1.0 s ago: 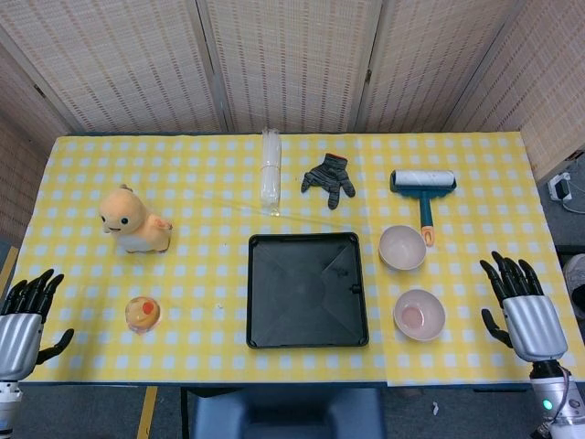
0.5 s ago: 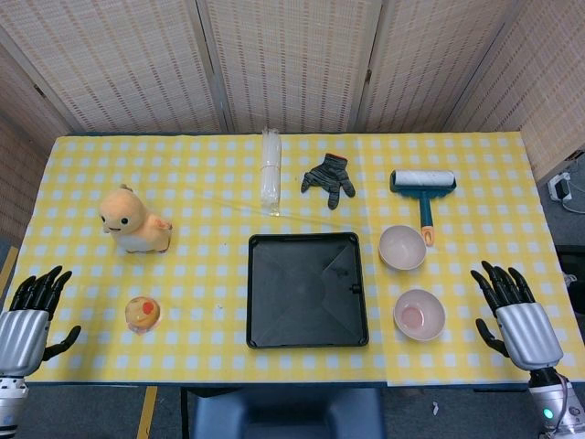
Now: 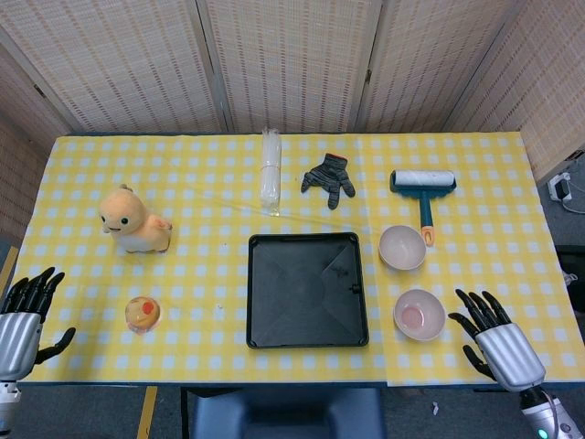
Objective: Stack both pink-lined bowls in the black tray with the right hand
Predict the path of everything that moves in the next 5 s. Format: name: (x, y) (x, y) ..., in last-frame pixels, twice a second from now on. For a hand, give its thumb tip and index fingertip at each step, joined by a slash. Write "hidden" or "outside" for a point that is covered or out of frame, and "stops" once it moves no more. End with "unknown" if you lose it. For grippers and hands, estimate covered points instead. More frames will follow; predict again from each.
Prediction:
pink-lined bowl: (420, 315) (420, 315) (419, 314) (406, 307) (375, 296) (336, 286) (310, 282) stops
left robot hand: (73, 329)/(63, 273) (76, 332)/(68, 276) (77, 333)/(68, 277) (78, 334)/(69, 277) (78, 334)/(69, 277) (80, 335)/(72, 278) (82, 336)/(75, 278) (82, 336)/(75, 279) (85, 336)/(79, 279) (90, 338)/(86, 281) (91, 338)/(87, 282)
right robot hand: (465, 347)/(449, 316) (449, 344)/(437, 323) (439, 338)/(431, 325) (423, 330)/(419, 324) (393, 318)/(389, 312) (354, 306)/(351, 302) (329, 299)/(325, 297) (331, 293)/(317, 280) (378, 280)/(362, 253) (417, 275)/(406, 250) (413, 272)/(407, 259)

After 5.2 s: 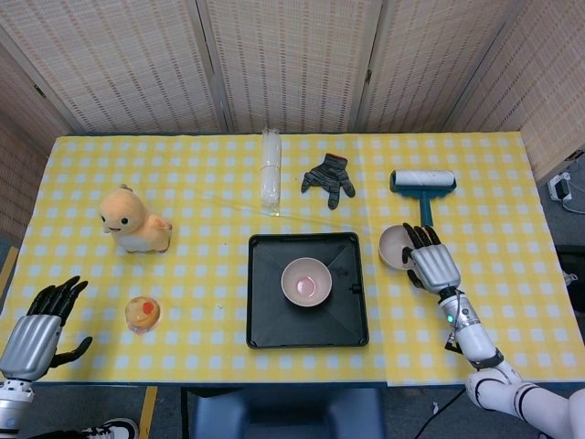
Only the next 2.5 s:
pink-lined bowl: (402, 247) (395, 246) (352, 257) (316, 269) (303, 277) (306, 280)
right robot hand: (409, 270)/(405, 262) (403, 270)/(401, 266) (366, 280)/(363, 277) (335, 289)/(330, 287) (327, 293)/(320, 287) (352, 288)/(335, 268)

